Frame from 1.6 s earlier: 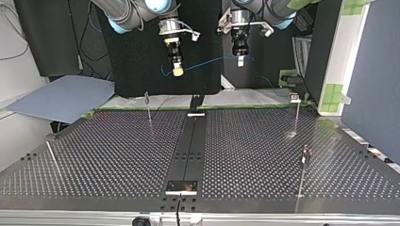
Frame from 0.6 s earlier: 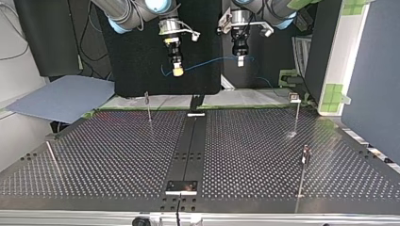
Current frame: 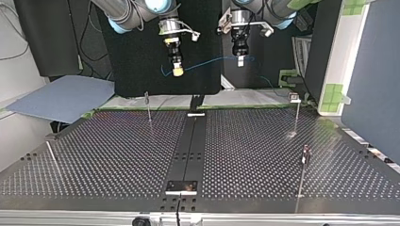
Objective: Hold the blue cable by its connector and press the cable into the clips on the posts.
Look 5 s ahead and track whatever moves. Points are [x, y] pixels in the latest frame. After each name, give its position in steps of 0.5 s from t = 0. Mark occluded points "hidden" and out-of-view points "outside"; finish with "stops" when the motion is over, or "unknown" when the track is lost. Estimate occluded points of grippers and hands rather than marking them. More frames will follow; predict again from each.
blue cable: [220, 59] [220, 59] [220, 59] [220, 59] [220, 59] [220, 59] [220, 59] [222, 58] [224, 57] [226, 55] [228, 55]
robot's right gripper: [179, 72] [179, 72] [179, 72] [179, 72] [179, 72] [179, 72] [179, 72] [179, 72] [179, 72] [188, 62] [187, 56]

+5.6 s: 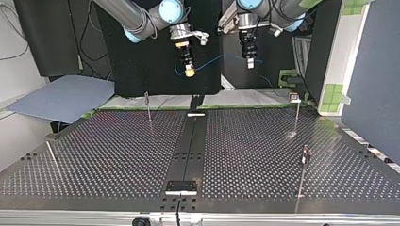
blue cable: [229, 57] [232, 62] [235, 67] [235, 86] [239, 82] [250, 96] [260, 109] [269, 119] [273, 126] [275, 130] [272, 137]
robot's left gripper: [251, 67] [251, 79] [256, 83] [261, 89] [273, 98] [292, 110] [311, 122] [323, 141] [342, 151] [338, 158] [334, 165]
robot's right gripper: [191, 71] [197, 83] [200, 98] [195, 111] [193, 113] [197, 115] [205, 122] [211, 128] [217, 135] [216, 138] [212, 141]

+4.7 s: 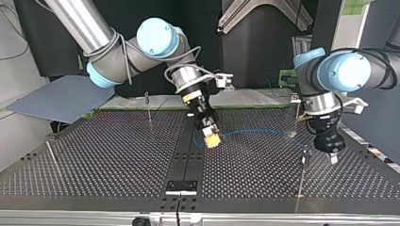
blue cable: [275, 132] [271, 141] [266, 147] [263, 149] [264, 150] [264, 149] [265, 149] [266, 154] stops
robot's left gripper: [335, 161] [331, 166] [334, 175] [331, 178] [333, 181] [332, 176] [322, 167] [319, 148] [315, 136] [304, 124] [299, 125]
robot's right gripper: [215, 139] [208, 142] [197, 147] [191, 157] [193, 166] [194, 164] stops

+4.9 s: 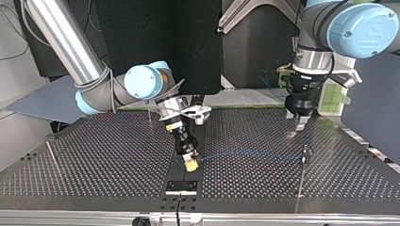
robot's left gripper: [296, 122] [307, 135] [306, 138] [308, 138] [307, 138] [285, 142] [281, 160] [283, 167] stops

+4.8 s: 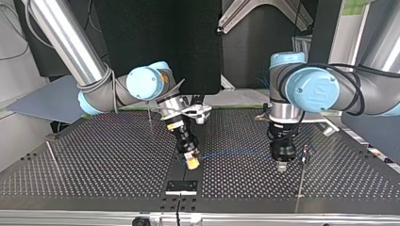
blue cable: [266, 152] [263, 146] [260, 140] [259, 131] [259, 121] [258, 113] [256, 111] [254, 106] [252, 100] [248, 98] [244, 93]
robot's left gripper: [282, 168] [277, 165] [264, 151] [248, 130] [237, 114] [226, 105] [221, 101] [218, 96] [213, 91] [202, 86] [187, 76]
robot's right gripper: [195, 161] [194, 158] [186, 145] [182, 134] [179, 123] [170, 114] [166, 96] [163, 77] [156, 62] [146, 71] [133, 74]

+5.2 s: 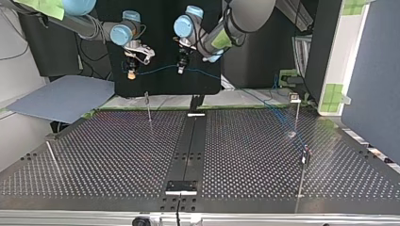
blue cable: [243, 91] [243, 89] [241, 89] [239, 90] [238, 93] [237, 95] [236, 99] [236, 102] [238, 104] [238, 109] [238, 113]
robot's left gripper: [181, 72] [178, 68] [170, 74] [163, 82] [158, 85] [156, 94] [160, 96] [161, 99] [166, 98] [165, 107] [165, 112]
robot's right gripper: [133, 74] [135, 80] [133, 83] [123, 88] [120, 96] [119, 94] [116, 95] [115, 98] [115, 100] [112, 103] [113, 106]

